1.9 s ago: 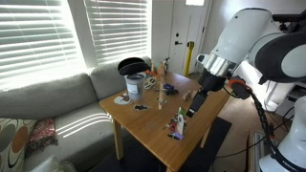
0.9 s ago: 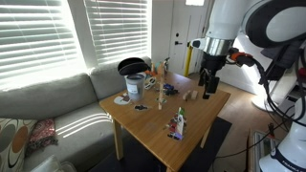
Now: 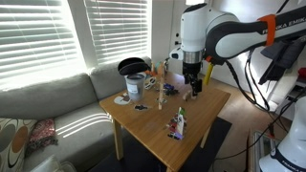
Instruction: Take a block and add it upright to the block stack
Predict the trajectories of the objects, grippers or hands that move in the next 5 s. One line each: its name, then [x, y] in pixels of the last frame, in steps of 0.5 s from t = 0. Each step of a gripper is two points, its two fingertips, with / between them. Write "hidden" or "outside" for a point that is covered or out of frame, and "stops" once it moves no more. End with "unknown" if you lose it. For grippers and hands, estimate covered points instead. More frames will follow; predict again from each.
gripper: [187, 84]/[194, 95] [204, 82]/[215, 94] [204, 86]/[218, 96] [202, 86]/[216, 96] [202, 88]/[218, 95] [195, 90]/[210, 97] [196, 93]/[208, 98] [193, 92]/[206, 96] [192, 92]/[204, 96] [191, 93]/[203, 97] [191, 94]/[201, 97]

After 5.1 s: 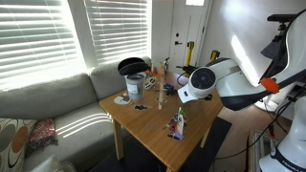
light wooden block: hidden hidden hidden [204, 83] [201, 75] [197, 67] [197, 61] [186, 62] [171, 50] [165, 42] [167, 41]
gripper: [191, 94]/[201, 97] [191, 95]/[198, 98] [193, 97]/[197, 99] [201, 81]/[206, 84] [198, 83]/[203, 86] [191, 62]/[194, 66] [193, 52]/[195, 56] [186, 53]/[187, 56] [169, 44]/[167, 46] [165, 33]/[163, 33] [164, 29]/[163, 29]

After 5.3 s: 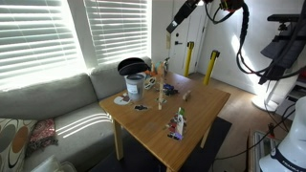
light wooden block: [168, 40] [169, 44] [170, 48] [171, 50] [167, 53] [165, 54] [164, 54] [163, 54] [165, 57] stops
gripper: [170, 30]/[169, 31] [167, 31]/[166, 32] [171, 38]/[169, 39] [173, 42]/[172, 43] [168, 44]/[167, 46] [166, 47]/[165, 49] [165, 45]/[164, 47] [165, 45]/[164, 46] [166, 49]/[166, 51] stops

